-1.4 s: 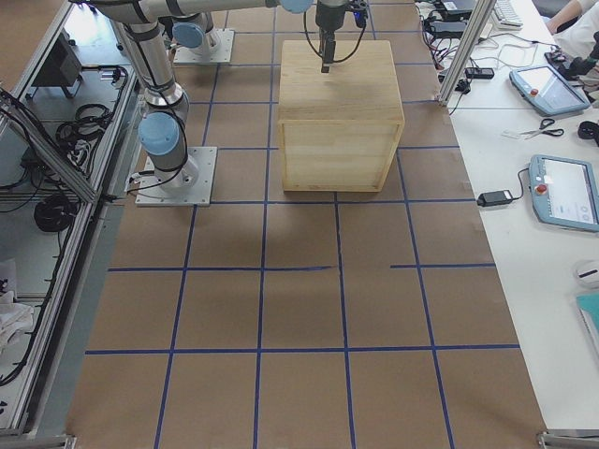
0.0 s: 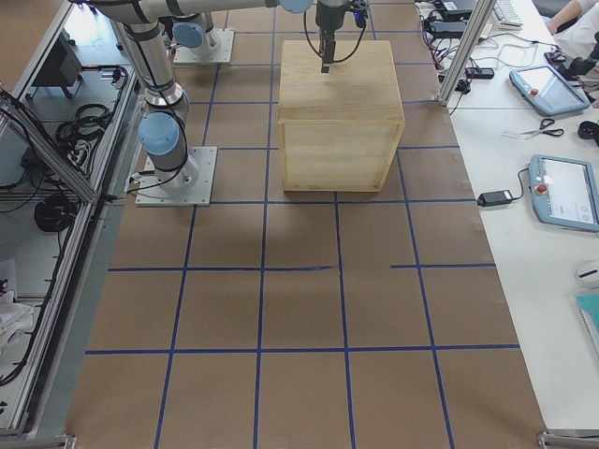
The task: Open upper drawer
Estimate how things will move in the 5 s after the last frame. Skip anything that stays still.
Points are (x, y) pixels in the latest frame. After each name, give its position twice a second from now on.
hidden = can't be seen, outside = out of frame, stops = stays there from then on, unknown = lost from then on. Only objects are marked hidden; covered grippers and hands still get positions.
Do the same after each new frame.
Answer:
wooden upper drawer: hidden hidden hidden hidden hidden hidden (336, 46) (335, 39) (335, 33) (334, 27) (334, 27)

